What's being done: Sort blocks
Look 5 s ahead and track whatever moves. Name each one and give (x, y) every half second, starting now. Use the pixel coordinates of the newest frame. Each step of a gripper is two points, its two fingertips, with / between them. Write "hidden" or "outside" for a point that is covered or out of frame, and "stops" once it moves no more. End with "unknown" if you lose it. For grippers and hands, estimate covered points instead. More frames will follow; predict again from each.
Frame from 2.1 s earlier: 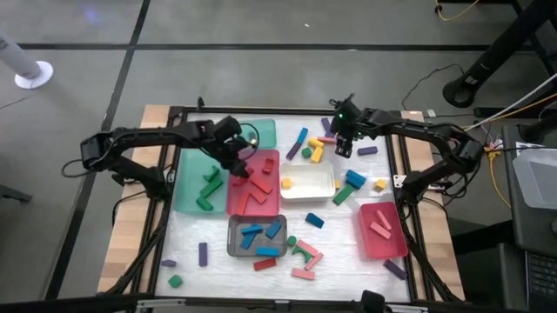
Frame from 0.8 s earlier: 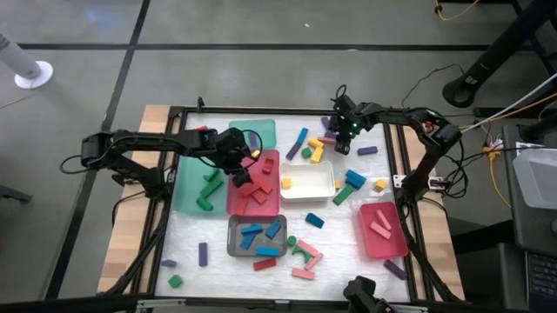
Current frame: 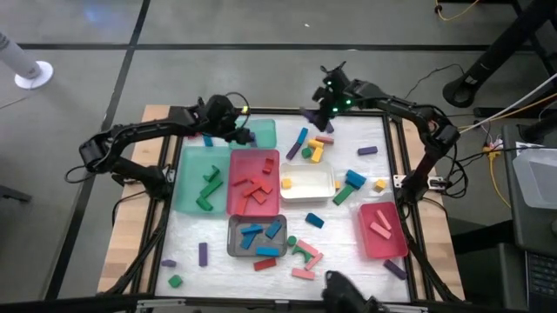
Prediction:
long red block: (197, 132) (197, 132) (197, 132) (197, 132) (197, 132) (197, 132) (197, 132) (197, 132) (199, 131) (205, 129) (211, 127)
long purple block: (310, 116) (264, 126) (260, 130) (262, 140) (264, 145) stops
robot's left gripper: (248, 138)/(254, 140) (235, 120)/(242, 120) (217, 122)/(225, 123) (200, 124)/(209, 127) (201, 131)/(210, 131) (206, 131)/(215, 130) (206, 128)/(215, 125) (206, 127)/(214, 123) (205, 127)/(214, 124) (207, 129)/(216, 126) (223, 120)/(231, 116)
robot's right gripper: (309, 123)/(312, 119) (266, 132)/(268, 126) (261, 136)/(263, 131) (261, 138)/(265, 128) (260, 139)/(264, 129) (256, 134)/(261, 124) stops

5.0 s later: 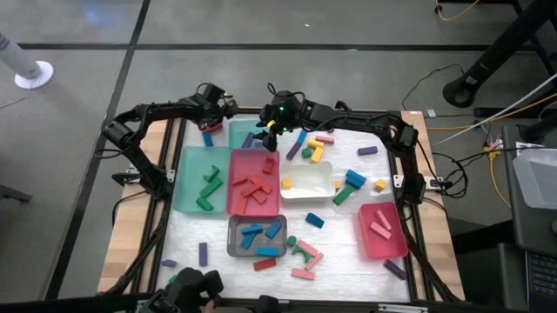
long red block: (211, 127) (211, 127) (211, 128) (210, 128) (210, 129) (212, 120) (235, 145) (249, 168) (255, 169) stops
robot's left gripper: (223, 120)/(231, 116) (225, 112)/(233, 112) (214, 112)/(220, 119) (211, 119)/(216, 126) (212, 125)/(216, 131) (212, 114)/(215, 117) (239, 140)/(242, 142) (254, 161)/(255, 168) (254, 154)/(256, 163) (241, 138)/(245, 145) (237, 136)/(241, 143)
robot's right gripper: (254, 136)/(257, 126) (255, 137)/(258, 127) (257, 139)/(260, 129) (257, 139)/(260, 129) (257, 139)/(261, 129) (276, 130)/(280, 119) (318, 131)/(324, 122) (330, 144)/(336, 135) (329, 149)/(334, 140) stops

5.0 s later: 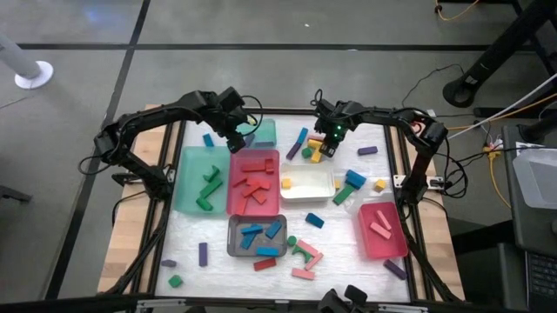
pink block: (318, 139) (318, 139) (318, 139) (319, 138) (322, 142) (324, 150) hidden (379, 230) (379, 246) stops
robot's left gripper: (237, 136)/(241, 143) (237, 136)/(241, 143) (237, 136)/(241, 143) (233, 131)/(239, 138) (214, 122)/(222, 125) (207, 117)/(215, 120) (207, 117)/(215, 120) (207, 116)/(216, 119) (206, 117)/(215, 119) (199, 139)/(209, 139) (201, 139)/(210, 137)
robot's right gripper: (330, 145)/(332, 142) (329, 148)/(331, 139) (324, 145)/(325, 137) (323, 143)/(324, 141) (338, 143)/(339, 141) (333, 166)/(334, 164) (359, 185)/(361, 182) (383, 229)/(386, 227) (386, 237)/(394, 229) (381, 236)/(390, 227) (378, 236)/(387, 227)

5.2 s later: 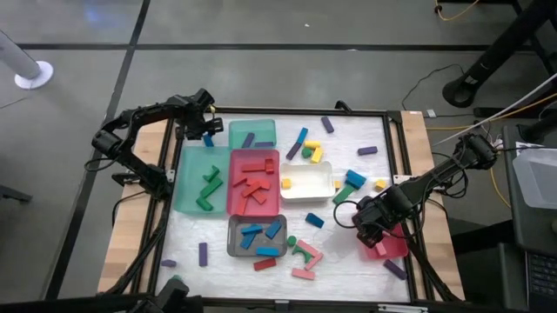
purple block: (327, 124) (327, 124) (327, 124) (327, 124) (327, 124) (327, 124) (327, 124) (327, 124) (327, 124) (321, 116) (286, 125)
blue block: (208, 141) (210, 141) (210, 141) (219, 142) (234, 170) (240, 211) (246, 225) stops
robot's left gripper: (202, 139)/(211, 137) (206, 145)/(214, 142) (207, 145)/(212, 144) (219, 131)/(224, 130) (236, 171)/(238, 174) (240, 211)/(241, 216) (238, 229)/(239, 235) (240, 228)/(241, 238) (234, 236)/(235, 244) (224, 222)/(225, 228) (185, 211)/(187, 216)
robot's right gripper: (375, 238)/(384, 229) (365, 239)/(375, 230) (363, 235)/(372, 227) (357, 208)/(364, 199) (341, 160)/(351, 155) (333, 112)/(343, 110) (321, 122)/(331, 120) (324, 126)/(334, 124) (326, 130)/(334, 128) (318, 123)/(323, 122) (274, 119)/(278, 117)

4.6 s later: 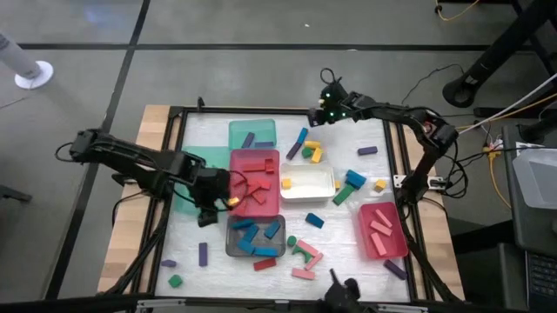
purple block: (319, 114) (278, 128) (247, 135) (243, 135) (243, 136) (243, 136) (243, 136) (243, 136) (243, 136) (243, 136) hidden
small purple block: (169, 263) (169, 263) (169, 263) (169, 263) hidden hidden hidden hidden hidden (216, 163) (226, 156)
robot's left gripper: (217, 216)/(217, 222) (179, 212)/(181, 217) (161, 221)/(162, 227) (141, 234)/(141, 241) (150, 242)/(149, 255) (161, 247)/(161, 260) (165, 255)/(165, 269) (168, 255)/(168, 266) (159, 249)/(159, 251) (201, 200)/(201, 202) (228, 137)/(229, 139)
robot's right gripper: (314, 121)/(319, 120) (268, 121)/(273, 119) (253, 130)/(257, 127) (246, 141)/(249, 139) (241, 159)/(244, 156) (240, 162)/(243, 159) (240, 163)/(243, 159) (240, 165)/(243, 162) (239, 152)/(241, 149) (275, 127)/(280, 121) (313, 128)/(317, 122)

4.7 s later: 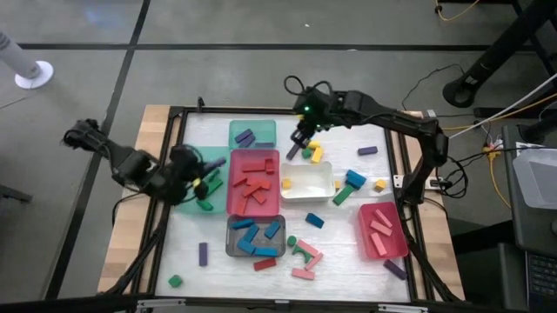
small purple block: (216, 163) (232, 151) (248, 139) (252, 138) (252, 138) stops
yellow block: (312, 144) (312, 144) (312, 144) (312, 144) (312, 144) (312, 145) (309, 152) (303, 170) (297, 188) (295, 192) (294, 192)
robot's left gripper: (212, 166)/(214, 167) (238, 133)/(239, 134) (247, 131)/(251, 134) (249, 136)/(254, 141) (252, 141)/(256, 145) (253, 144)/(258, 148) (262, 152)/(266, 157) (258, 144)/(259, 149) (219, 178)/(218, 184) (194, 220)/(187, 227) (199, 237)/(191, 241)
robot's right gripper: (299, 126)/(304, 120) (317, 131)/(321, 125) (313, 138)/(316, 132) (310, 143)/(314, 134) (315, 145)/(318, 135) (312, 149)/(315, 139) (312, 145)/(313, 139) (305, 152)/(306, 146) (299, 182)/(299, 173) (290, 190)/(292, 181) (280, 193)/(284, 185)

